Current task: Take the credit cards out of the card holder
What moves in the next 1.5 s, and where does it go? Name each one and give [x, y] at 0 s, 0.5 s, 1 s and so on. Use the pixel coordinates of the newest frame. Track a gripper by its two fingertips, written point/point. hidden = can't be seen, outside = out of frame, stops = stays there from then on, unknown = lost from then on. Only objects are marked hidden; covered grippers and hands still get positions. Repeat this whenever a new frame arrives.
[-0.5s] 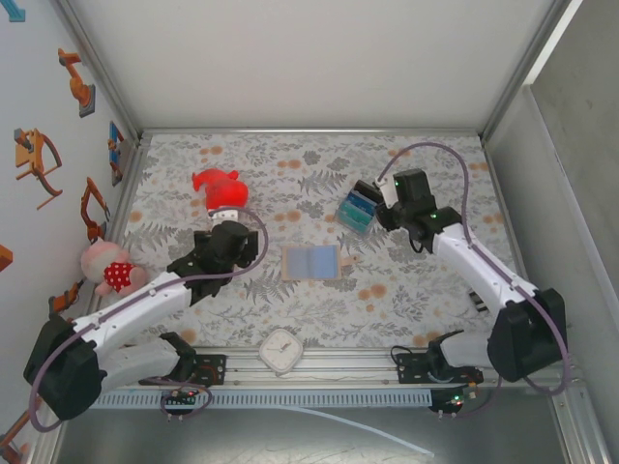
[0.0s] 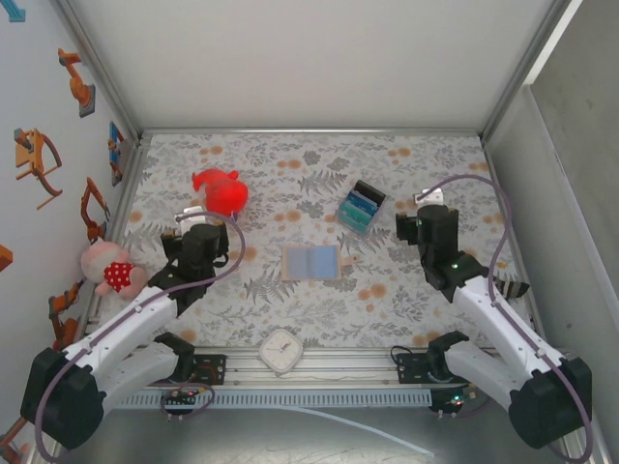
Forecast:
robot's left gripper: [175, 230]/[212, 225] [160, 228]/[196, 223] [165, 223]/[200, 220] [171, 215]/[204, 214]
robot's right gripper: [407, 214]/[440, 212] [429, 224]/[467, 232] [437, 226]/[475, 237] [437, 229]/[472, 239]

